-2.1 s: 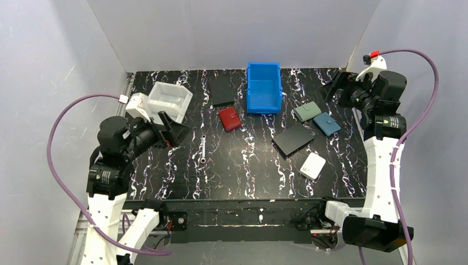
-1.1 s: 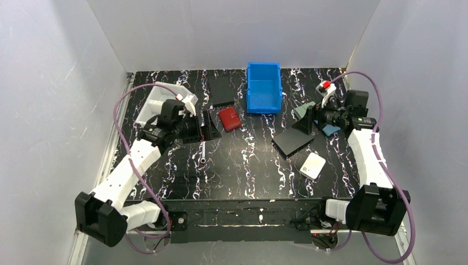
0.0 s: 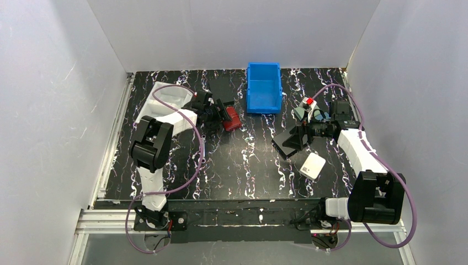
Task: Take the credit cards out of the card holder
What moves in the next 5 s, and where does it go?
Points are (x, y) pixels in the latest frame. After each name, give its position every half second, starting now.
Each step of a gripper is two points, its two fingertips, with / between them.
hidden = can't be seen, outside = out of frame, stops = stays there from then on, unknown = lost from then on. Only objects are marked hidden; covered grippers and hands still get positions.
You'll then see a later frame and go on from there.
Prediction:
red card holder: (230, 119) (234, 126) (239, 135) (245, 145) (250, 154) (252, 158) (254, 159) hidden (240, 172) stops
robot's left gripper: (220, 126)/(231, 120) (224, 124)/(226, 123) (225, 128)/(227, 127) (236, 144)/(237, 144) (242, 154)/(243, 155) (246, 157)/(246, 158) (228, 142)/(240, 147) (206, 143)/(219, 137) (210, 152)/(223, 147) (204, 155)/(221, 155) (209, 158)/(225, 155)
robot's right gripper: (282, 143)/(289, 132) (283, 143)/(290, 132) (283, 143)/(290, 132) (274, 151)/(278, 139) (263, 153)/(263, 141) (257, 160)/(257, 152) (260, 150)/(260, 148) (246, 161)/(244, 148) (257, 164)/(257, 145) (258, 176)/(256, 158) (261, 174)/(258, 154)

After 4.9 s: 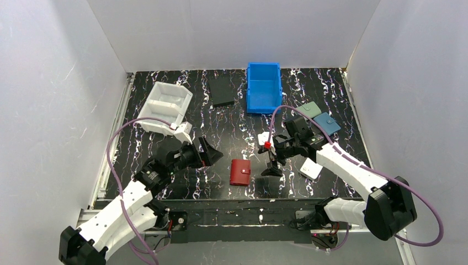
robot's left gripper: (206, 155)/(222, 153) (209, 162)/(225, 159) (215, 165)/(231, 163) (220, 170)/(233, 165) (223, 173)/(232, 168) (226, 173)/(234, 169) (231, 172)/(233, 171) (230, 171)/(232, 170) (227, 172)/(229, 171) (231, 172)/(232, 171) (233, 171)/(234, 170)
robot's right gripper: (261, 174)/(258, 154) (261, 176)/(257, 157) (259, 174)/(257, 156) (247, 178)/(245, 164) (243, 178)/(242, 169) (243, 175)/(243, 169) (243, 171)/(243, 171) (245, 167)/(245, 167) (248, 168)/(248, 164) (245, 178)/(245, 168) (246, 177)/(245, 168)

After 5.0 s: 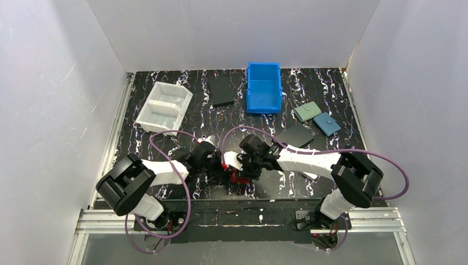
robot's left gripper: (233, 170)/(235, 170) (237, 173)/(238, 172) (238, 174)/(239, 173) (239, 174)/(240, 174) (239, 174)/(240, 173) (239, 174)/(240, 173) (238, 174)/(239, 173) (234, 174)/(235, 173) (229, 173)/(233, 170) (223, 169)/(232, 167) (232, 168)/(246, 169)
robot's right gripper: (246, 177)/(245, 168) (246, 176)/(246, 166) (246, 176)/(245, 166) (245, 175)/(245, 165) (247, 176)/(246, 167) (247, 177)/(246, 172) (246, 173)/(246, 173) (256, 164)/(256, 164) (260, 166)/(261, 161) (256, 159)/(259, 154) (251, 156)/(254, 155)

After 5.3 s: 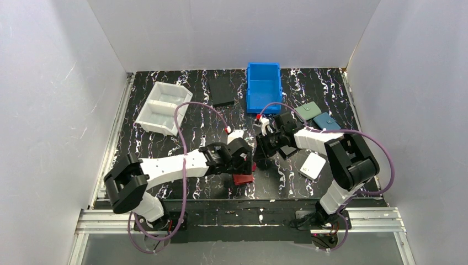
red card holder: (241, 171) (241, 171) (241, 171) (236, 171) (231, 171) (231, 171) (231, 171) (230, 170) (229, 169) (234, 169) (233, 166)
robot's left gripper: (235, 168)/(250, 169) (237, 170)/(252, 171) (235, 172)/(249, 174) (236, 174)/(240, 174) (234, 169)/(234, 169) (227, 170)/(241, 176) (225, 167)/(240, 176) (226, 169)/(233, 173) (231, 169)/(232, 169) (233, 167)/(234, 167) (230, 164)/(230, 164)
robot's right gripper: (253, 159)/(255, 158) (254, 160)/(256, 158) (255, 159)/(257, 158) (254, 160)/(257, 158) (252, 161)/(255, 159) (251, 163)/(254, 160) (251, 163)/(255, 159) (251, 162)/(255, 159) (251, 163)/(255, 159) (250, 160)/(252, 154) (246, 169)/(246, 162)

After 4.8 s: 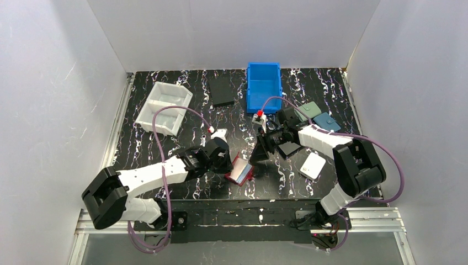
red card holder: (237, 169) (229, 164) stops
robot's left gripper: (232, 167)/(233, 167) (227, 163)/(228, 163) (224, 164)/(224, 164) (226, 165)/(226, 165) (226, 165)/(226, 165) (224, 165)/(225, 165) (223, 164)/(223, 164) (218, 160)/(219, 160) (206, 164)/(214, 162) (216, 161)/(232, 158) (218, 164)/(237, 166)
robot's right gripper: (249, 160)/(251, 155) (245, 172)/(244, 164) (243, 175)/(242, 165) (246, 180)/(241, 162) (242, 174)/(240, 169) (247, 171)/(245, 166) (245, 170)/(245, 170) (249, 164)/(249, 164) (246, 156)/(246, 156) stops

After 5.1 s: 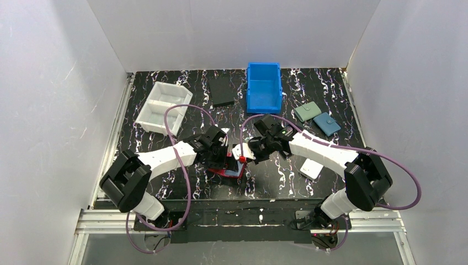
robot's left gripper: (219, 168)/(238, 170) (219, 168)/(236, 169) (215, 168)/(230, 167) (201, 160)/(220, 156) (225, 159)/(235, 159) (230, 166)/(240, 168) (231, 162)/(243, 164) (231, 163)/(237, 164) (231, 164)/(232, 164) (220, 163)/(220, 163) (208, 165)/(217, 162)
robot's right gripper: (248, 160)/(248, 160) (251, 161)/(251, 161) (255, 160)/(255, 160) (258, 161)/(258, 161) (259, 162)/(259, 162) (252, 157)/(252, 157) (253, 158)/(253, 158) (253, 158)/(253, 158) (258, 158)/(258, 158) (260, 160)/(260, 159) (258, 162)/(257, 158)

